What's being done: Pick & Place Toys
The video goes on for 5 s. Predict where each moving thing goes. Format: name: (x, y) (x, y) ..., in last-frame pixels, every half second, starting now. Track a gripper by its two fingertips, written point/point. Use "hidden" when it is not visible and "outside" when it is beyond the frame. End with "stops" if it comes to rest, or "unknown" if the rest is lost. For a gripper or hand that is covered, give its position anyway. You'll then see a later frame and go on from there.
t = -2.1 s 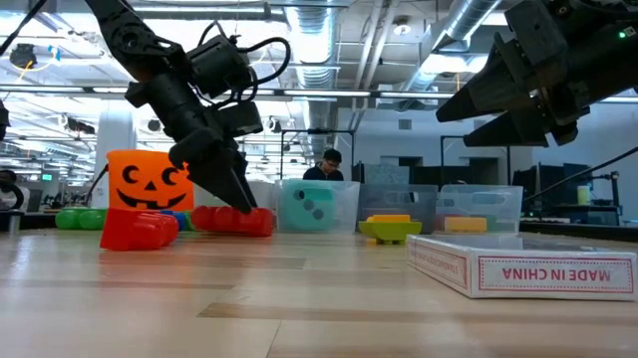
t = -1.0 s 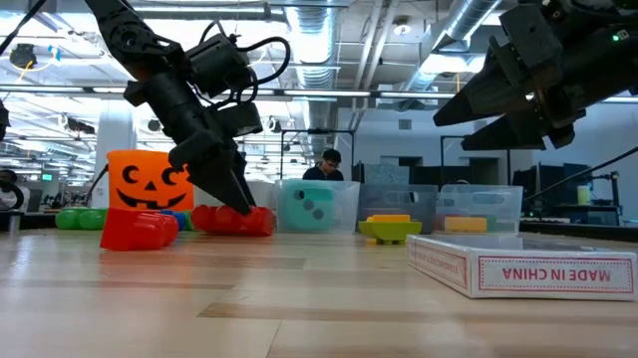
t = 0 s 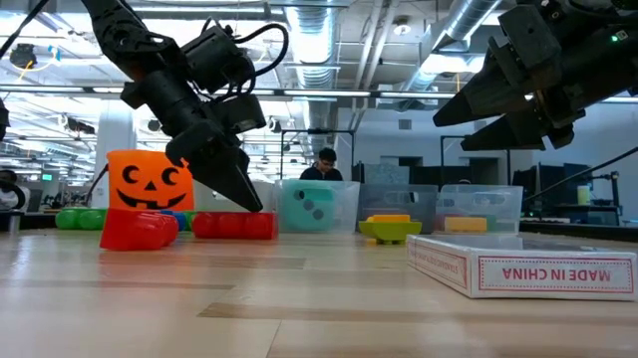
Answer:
long red toy block: (234, 226) (235, 226) (233, 226) (227, 226) (223, 221) (226, 191) (232, 143) (227, 106) (230, 180) (231, 202) (231, 203)
red toy block: (139, 230) (139, 230) (139, 230) (139, 230) (133, 230) (108, 229) (88, 229) stops
robot's left gripper: (258, 210)/(255, 209) (262, 207)/(254, 208) (264, 204)/(254, 211) (259, 210)/(244, 213) (249, 237)/(216, 243) (255, 223)/(235, 230) (272, 131)/(266, 132) (246, 69)/(257, 74) (249, 125)/(263, 129) (264, 114)/(275, 115) (241, 119)/(211, 107)

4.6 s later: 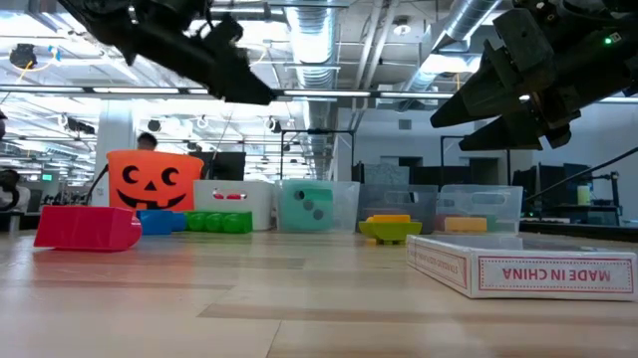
red toy block: (88, 229) (88, 229) (88, 229) (90, 228) (92, 227) (95, 227) (180, 189) (243, 157) (244, 160) hidden hidden
robot's left gripper: (269, 103)/(276, 98) (233, 120)/(199, 106) (177, 185)/(132, 182) (141, 228)/(82, 224) (117, 231)/(61, 229) (101, 227)/(74, 226) (212, 181)/(203, 187) (252, 147)/(255, 154) (239, 154)/(244, 163) (244, 147)/(253, 164) (162, 132)/(163, 137)

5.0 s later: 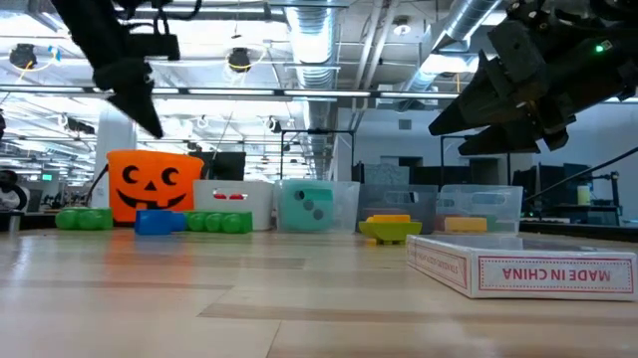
green toy block: (84, 219) (84, 219) (84, 219) (82, 219) (77, 219) (66, 219) (50, 220) (43, 220) stops
robot's left gripper: (162, 132)/(163, 137) (153, 153)/(172, 153) (99, 180)/(122, 183) (92, 184)/(112, 192) (92, 207)/(105, 218) (78, 217)/(89, 228) (85, 228)/(87, 229) (120, 222)/(121, 222) (99, 200)/(110, 203) (44, 184)/(69, 198) (40, 208)/(72, 219)
robot's right gripper: (433, 130)/(459, 152) (430, 133)/(457, 155) (430, 133)/(456, 157) (431, 135)/(456, 160) (431, 136)/(456, 161) (431, 136)/(456, 161) (431, 136)/(456, 161) (431, 136)/(456, 160) (431, 136)/(456, 161) (433, 139)/(456, 164) (437, 138)/(459, 165)

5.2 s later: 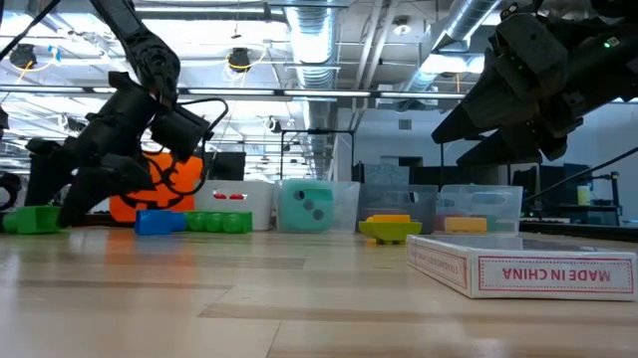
green toy block: (35, 220) (106, 217) (177, 214) (246, 216) (298, 232) (298, 232) (297, 232) (298, 232) (300, 232) (306, 201) (288, 135)
robot's left gripper: (25, 213)/(57, 224) (22, 220)/(53, 227) (68, 223)/(91, 219) (238, 196)/(250, 162) (271, 182)/(264, 164) (301, 152)/(281, 155) (310, 190)/(280, 199) (313, 211)/(276, 225) (309, 222)/(271, 236) (304, 222)/(283, 230) (288, 120)/(286, 128)
robot's right gripper: (437, 138)/(458, 165) (437, 138)/(458, 165) (436, 138)/(458, 165) (437, 140)/(459, 165) (435, 141)/(458, 165) (428, 140)/(454, 161) (414, 148)/(443, 163) (419, 146)/(446, 162) stops

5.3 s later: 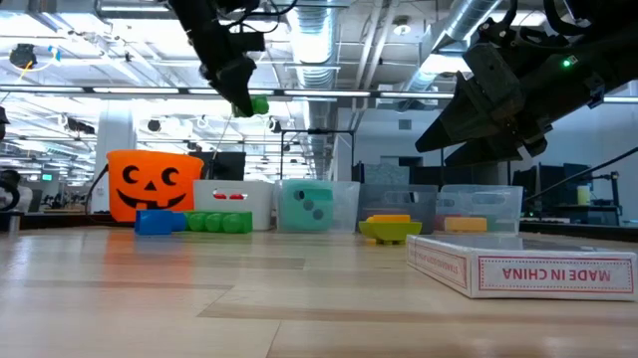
green toy block: (250, 105) (235, 202) hidden hidden hidden hidden hidden hidden hidden hidden hidden
long green toy block: (218, 222) (218, 222) (218, 222) (218, 222) (218, 222) (216, 222) (205, 221) (230, 199) (259, 117) (241, 130) (231, 200)
blue toy block: (161, 222) (161, 222) (161, 222) (161, 222) (161, 222) (161, 222) (157, 222) (143, 223) stops
robot's left gripper: (245, 110)/(250, 113) (243, 130)/(250, 129) (240, 140)/(234, 136) (223, 179)/(213, 185) (229, 187)/(220, 197) (224, 208)/(215, 218) (223, 225)/(213, 232) (236, 218)/(229, 222) (274, 111)/(278, 114) (250, 124)/(261, 124) (252, 124)/(270, 124)

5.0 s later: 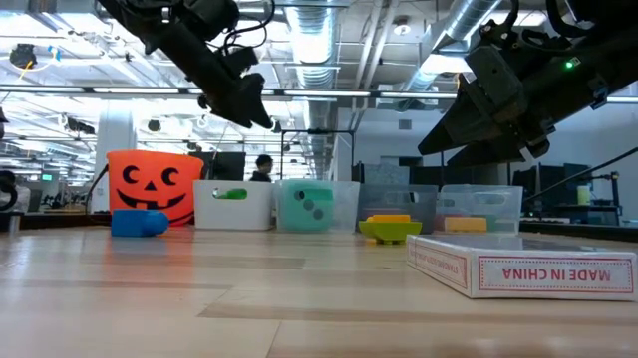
blue toy block: (140, 223) (140, 223) (140, 223) (140, 223) (140, 223) (140, 223) (140, 223) (155, 223) (165, 224) stops
robot's left gripper: (252, 124)/(270, 124) (228, 150)/(206, 142) (186, 167)/(153, 170) (160, 201)/(124, 208) (158, 208)/(130, 218) (154, 211)/(130, 217) (152, 212)/(132, 217) (161, 210)/(149, 213) (202, 194)/(202, 194) (206, 193)/(202, 194) (178, 204)/(172, 207)

